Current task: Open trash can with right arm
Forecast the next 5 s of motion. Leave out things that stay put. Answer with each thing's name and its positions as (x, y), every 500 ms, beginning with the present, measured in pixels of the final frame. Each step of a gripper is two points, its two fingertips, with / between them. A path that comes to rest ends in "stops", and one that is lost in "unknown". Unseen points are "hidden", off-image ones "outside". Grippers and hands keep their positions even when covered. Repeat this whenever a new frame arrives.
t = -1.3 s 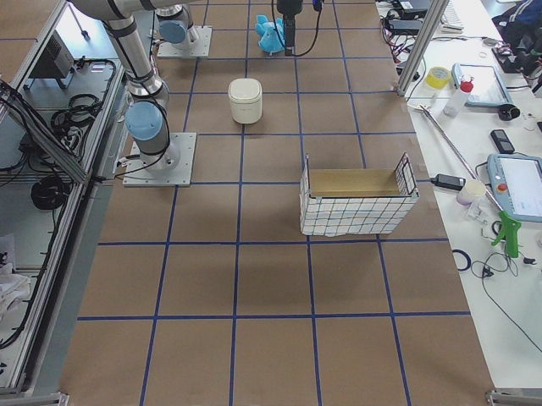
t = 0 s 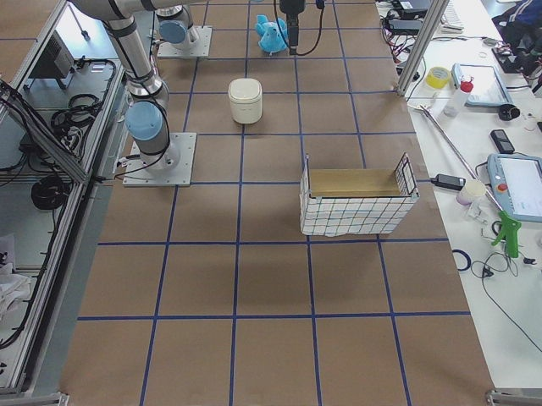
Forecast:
black robot gripper: (293, 55)/(293, 53) (275, 64)/(275, 62) (260, 74)/(260, 72) (248, 88)/(248, 86) (253, 83)/(253, 81) (258, 77)/(258, 75) (264, 71)/(264, 69) (273, 63)/(273, 62) (283, 55)/(283, 53) (289, 50)/(289, 48) (289, 50)/(289, 48)

